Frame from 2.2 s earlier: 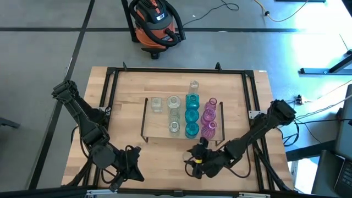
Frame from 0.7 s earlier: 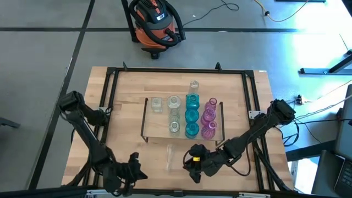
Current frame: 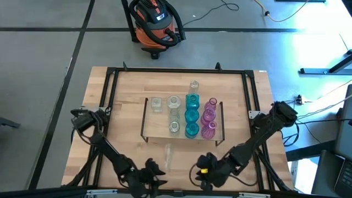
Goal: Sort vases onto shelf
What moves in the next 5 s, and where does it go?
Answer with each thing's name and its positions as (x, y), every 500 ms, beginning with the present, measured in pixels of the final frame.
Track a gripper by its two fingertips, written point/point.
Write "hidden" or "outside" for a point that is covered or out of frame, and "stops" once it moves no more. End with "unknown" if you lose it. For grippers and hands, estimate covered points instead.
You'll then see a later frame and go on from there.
clear tapered glass vase: (168, 157) (174, 158) (178, 157) (182, 157) (186, 156) (185, 155) (183, 154) (182, 154) (184, 154) (183, 159) (172, 167)
robot's left gripper: (166, 174)/(167, 181) (164, 170)/(167, 177) (171, 165)/(174, 172) (180, 162)/(183, 168) (179, 167)/(182, 173) (180, 162)/(183, 169) (180, 162)/(183, 168) (179, 161)/(182, 166) (178, 159)/(182, 164) (178, 163)/(179, 163) (169, 179)/(170, 179)
robot's right gripper: (195, 178)/(196, 175) (200, 180)/(201, 176) (199, 178)/(200, 175) (199, 179)/(200, 176) (200, 176)/(201, 173) (193, 160)/(195, 158) (190, 163)/(192, 161) (186, 163)/(188, 162) (183, 164)/(185, 163) (182, 167)/(184, 165) (172, 190)/(172, 188)

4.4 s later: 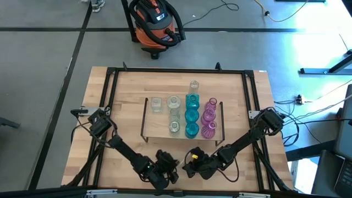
clear tapered glass vase: (185, 157) (174, 165) (163, 173) (154, 167) (158, 159) (160, 157) (160, 156) (159, 155) (155, 144) (152, 125) (151, 115)
robot's left gripper: (179, 162)/(179, 163) (172, 176)/(172, 176) (153, 175)/(154, 175) (141, 164)/(141, 165) (147, 155)/(147, 156) (154, 153)/(154, 153) (154, 153)/(154, 153) (151, 152)/(152, 154) (144, 133)/(144, 136) (132, 138)/(133, 139) (141, 123)/(144, 129)
robot's right gripper: (182, 166)/(184, 165) (175, 184)/(175, 182) (169, 189)/(169, 184) (164, 172)/(164, 167) (154, 165)/(153, 148) (153, 161)/(152, 144) (154, 157)/(153, 151) (153, 158)/(152, 151) (144, 150)/(144, 143) (142, 123)/(145, 117) (141, 116)/(144, 110)

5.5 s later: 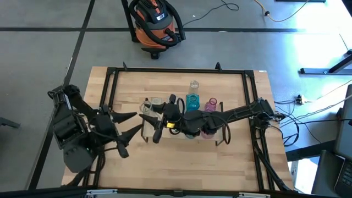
clear tapered glass vase: (150, 112) (150, 109) (149, 109) (149, 110) (149, 110) (145, 115) (141, 120) (142, 122) (145, 122) (152, 122) (154, 119)
robot's left gripper: (138, 114)/(143, 125) (143, 101)/(150, 110) (144, 96)/(151, 104) (146, 100)/(152, 107) (146, 99)/(152, 106) (145, 100)/(151, 107) (137, 109)/(142, 117) (142, 114)/(148, 120) (144, 115)/(149, 120) (154, 117)/(158, 125) (155, 113)/(159, 120)
robot's right gripper: (141, 112)/(144, 106) (141, 110)/(144, 105) (141, 111)/(144, 106) (139, 116)/(142, 109) (139, 117)/(141, 110) (139, 116)/(146, 104) (170, 107)/(177, 98) (184, 107)/(191, 99) stops

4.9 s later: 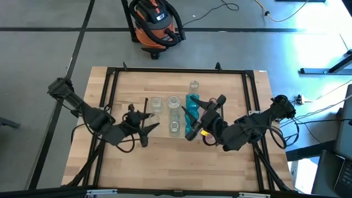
clear tapered glass vase: (155, 120) (153, 118) (152, 116) (155, 113) (156, 112) stops
robot's left gripper: (156, 114)/(159, 121) (154, 112)/(158, 119) (153, 111)/(157, 118) (155, 109)/(159, 115) (156, 108)/(161, 114) (155, 107)/(160, 113) (155, 106)/(161, 114) (156, 105)/(163, 113) (156, 105)/(163, 113) (153, 98)/(160, 107) (137, 83)/(141, 91)
robot's right gripper: (183, 105)/(190, 98) (183, 105)/(190, 98) (183, 105)/(190, 98) (183, 105)/(190, 98) (182, 107)/(188, 100) (181, 108)/(188, 100) (181, 109)/(187, 101) (180, 110)/(186, 102) (179, 111)/(185, 103) (179, 111)/(185, 103) (183, 102)/(189, 94)

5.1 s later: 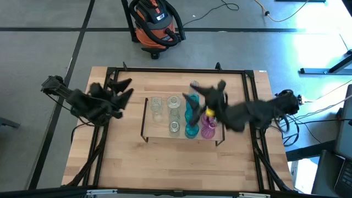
clear square glass vase: (194, 89) (194, 89) (194, 89) (194, 89) (194, 89) (194, 89) (194, 88) (194, 88) (193, 87) (192, 83) (181, 78)
robot's left gripper: (132, 80)/(134, 89) (127, 75)/(129, 84) (125, 68)/(130, 73) (125, 62)/(129, 65) (125, 61)/(128, 64) (125, 61)/(129, 64) (127, 63)/(130, 66) (127, 63)/(131, 67) (129, 64)/(132, 68) (138, 66)/(144, 75) (154, 61)/(160, 72)
robot's right gripper: (183, 94)/(190, 87) (195, 57)/(200, 54) (197, 65)/(201, 63) (193, 74)/(198, 71) (192, 84)/(198, 78) (192, 86)/(196, 82) (193, 87)/(195, 85) (194, 83)/(196, 81) (191, 82)/(193, 80) (189, 80)/(191, 78) (179, 74)/(181, 72)

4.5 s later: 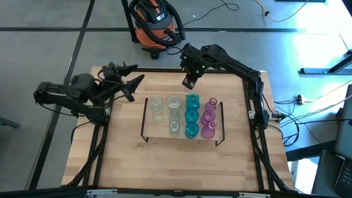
clear square glass vase: (192, 83) (181, 78) (171, 73) (172, 75) (173, 79) (179, 82) (189, 82) (194, 86) stops
robot's left gripper: (138, 66)/(144, 75) (154, 61)/(160, 72) (158, 70)/(163, 78) (158, 63)/(164, 72) (164, 68)/(169, 75) (166, 69)/(170, 77) (164, 69)/(169, 77) (153, 74)/(158, 82) stops
robot's right gripper: (189, 80)/(191, 78) (179, 74)/(181, 72) (176, 67)/(178, 64) (173, 66)/(175, 64) (172, 66)/(174, 64) (174, 70)/(174, 70) (178, 69)/(178, 69) (190, 75)/(191, 74) (193, 88)/(203, 86) (189, 86)/(201, 88) (188, 89)/(194, 90)

